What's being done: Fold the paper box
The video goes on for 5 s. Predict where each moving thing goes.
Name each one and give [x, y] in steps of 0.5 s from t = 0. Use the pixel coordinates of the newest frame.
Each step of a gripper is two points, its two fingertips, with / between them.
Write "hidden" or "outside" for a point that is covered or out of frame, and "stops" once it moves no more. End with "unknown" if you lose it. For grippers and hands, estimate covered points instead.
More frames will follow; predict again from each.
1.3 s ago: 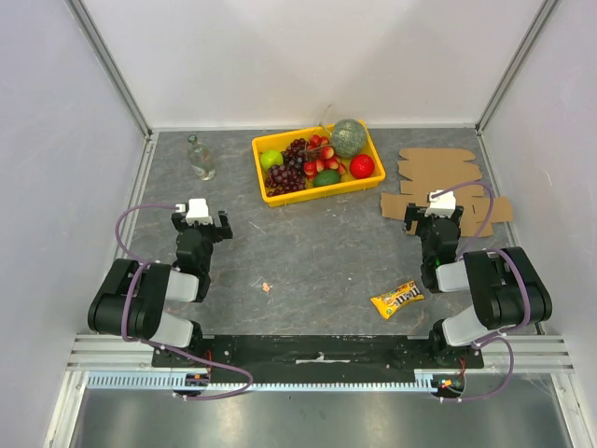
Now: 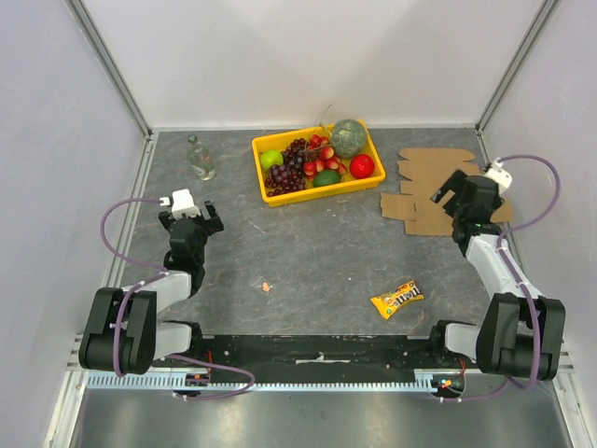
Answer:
robot's left gripper: [184, 215]/[212, 208] [184, 221]/[212, 213] [198, 201]/[226, 192] [278, 212]/[303, 211] [345, 211]/[370, 209] [360, 212]/[384, 208] [365, 214]/[387, 210] [375, 210]/[391, 207] [384, 213]/[395, 210] [388, 214]/[391, 214] [398, 209]/[398, 209]
robot's right gripper: [442, 192]/[468, 209] [457, 212]/[479, 233] [456, 215]/[477, 236] [453, 215]/[475, 236] [445, 217]/[465, 237] [445, 208]/[464, 229] [448, 197]/[468, 218] [448, 197]/[467, 217] [448, 197]/[467, 217] [447, 197]/[466, 218] [456, 192]/[476, 213]

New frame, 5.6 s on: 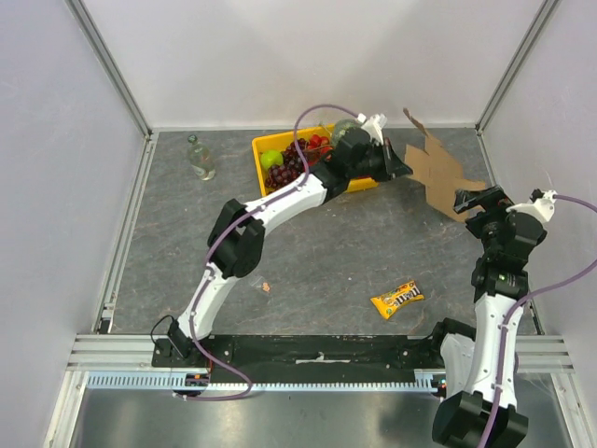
brown cardboard box blank: [442, 175] [400, 131] [362, 140] [349, 151] [337, 162] [325, 173] [323, 180] [326, 187] [329, 192] [351, 216] [350, 239]
robot's left gripper: [410, 172]/[410, 172] [388, 142]/[388, 142] [332, 164]/[332, 164] [304, 190]/[304, 190] [302, 197]/[302, 197] [300, 201]/[300, 201] [296, 215]/[296, 215] [288, 224]/[295, 220] [272, 226]/[279, 223] [258, 225]/[267, 224] [251, 212]/[262, 214]
robot's right gripper: [459, 191]/[479, 211] [449, 186]/[456, 201] [437, 188]/[439, 205] [382, 206]/[387, 226] [351, 212]/[355, 233] [341, 200]/[341, 219] [336, 204]/[335, 215] [337, 214]/[337, 214] [341, 200]/[341, 200] [361, 222]/[361, 222] [372, 244]/[372, 244]

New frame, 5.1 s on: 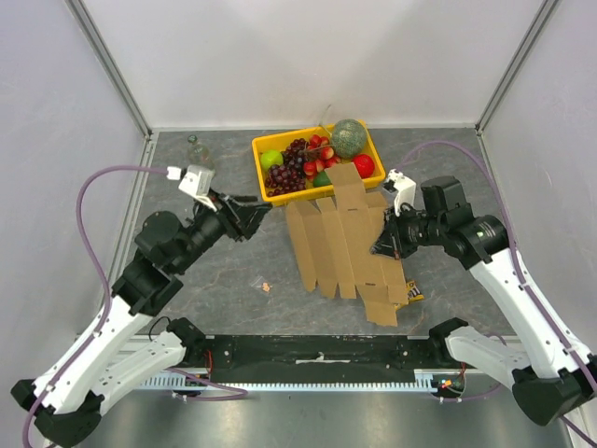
brown cardboard box blank: [347, 245] [340, 240] [336, 246] [334, 246] [332, 246] [328, 261] [324, 265] [319, 261] [314, 257] [313, 253] [314, 250]
robot's left gripper: [259, 197]/[272, 202] [285, 159]/[298, 179] [299, 153]/[305, 183] [312, 166]/[312, 192] [315, 181]/[315, 189] [315, 191]/[315, 191] [314, 197]/[314, 197] [306, 193]/[306, 193] [299, 188]/[299, 188] stops
robot's right gripper: [372, 249]/[372, 249] [364, 242]/[364, 242] [360, 248]/[360, 248] [359, 249]/[359, 249] [358, 245]/[358, 245] [357, 246]/[366, 231] [358, 246]/[372, 229] [353, 229]/[365, 216] [347, 232]/[353, 224] [345, 230]/[348, 226] [347, 227]/[347, 227]

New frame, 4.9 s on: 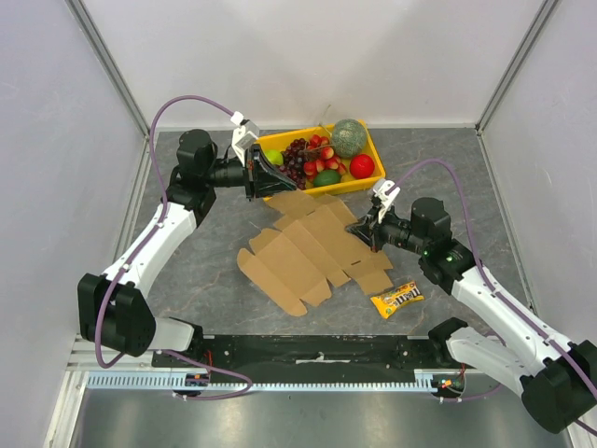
brown cardboard box blank: [313, 250] [322, 240] [336, 219] [335, 222] [331, 230] stops
robot's left gripper: [295, 186]/[295, 186] [292, 172]/[295, 181] [277, 157]/[282, 163] [314, 167]/[314, 167] [348, 175]/[348, 175] [351, 168]/[351, 168] [351, 163]/[351, 163] [350, 180]/[350, 180] [347, 193]/[347, 193] [355, 202]/[355, 202] [359, 207]/[359, 207]
robot's right gripper: [347, 226]/[347, 226] [355, 223]/[355, 223] [368, 212]/[368, 212] [363, 217]/[363, 217] [360, 220]/[360, 220] stops

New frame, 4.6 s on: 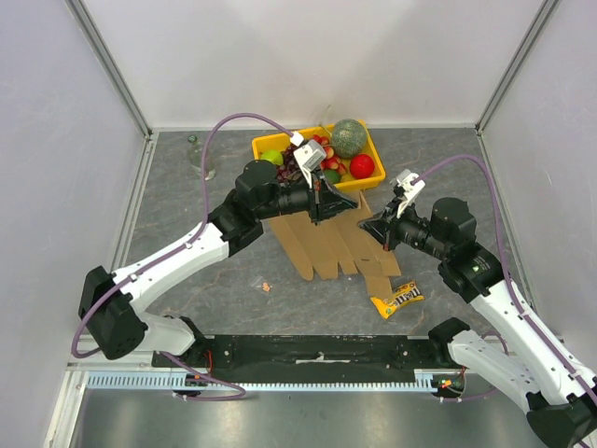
brown cardboard box blank: [331, 235] [332, 233] [333, 231] [332, 232] [332, 232] [334, 231] [337, 230] [338, 233] [327, 254] [346, 270] [345, 278]
robot's left gripper: [357, 203]/[357, 203] [355, 205]/[355, 205] [308, 194]/[308, 194] [298, 178]/[298, 178] [305, 183]/[305, 183] [308, 193]/[308, 193] [314, 205]/[314, 205] [320, 206]/[320, 206] [301, 208]/[301, 208] [280, 205]/[280, 205] [277, 198]/[284, 199]
robot's right gripper: [359, 222]/[359, 222] [361, 223]/[361, 223] [364, 223]/[364, 223] [361, 226]/[361, 226] [363, 224]/[363, 224] [363, 221]/[363, 221] [362, 220]/[362, 220] [356, 223]/[356, 223] [364, 229]/[364, 229] [371, 244]/[371, 244] [364, 247]/[364, 247]

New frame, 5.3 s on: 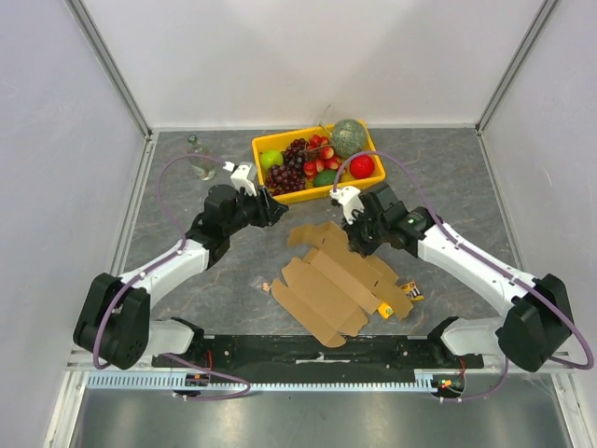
brown cardboard box blank: [338, 282] [330, 282] [325, 285] [324, 287] [322, 285] [326, 283] [326, 281] [325, 279] [324, 283] [324, 291] [324, 294]
robot's left gripper: [278, 206]/[287, 207] [280, 221]/[288, 222] [286, 232]/[292, 233] [292, 239]/[296, 241] [289, 238]/[293, 240] [292, 228]/[295, 230] [292, 223]/[295, 226] [294, 231]/[296, 233] [293, 237]/[295, 239] [292, 250]/[294, 251] [291, 253]/[295, 256]
robot's right gripper: [351, 248]/[351, 248] [344, 247]/[344, 247] [341, 245]/[341, 245] [341, 245]/[341, 245] [333, 241]/[333, 241] [335, 234]/[335, 234] [336, 231]/[336, 231] [336, 231]/[336, 231] [335, 237]/[335, 237] [336, 242]/[336, 242] [336, 243]/[336, 243]

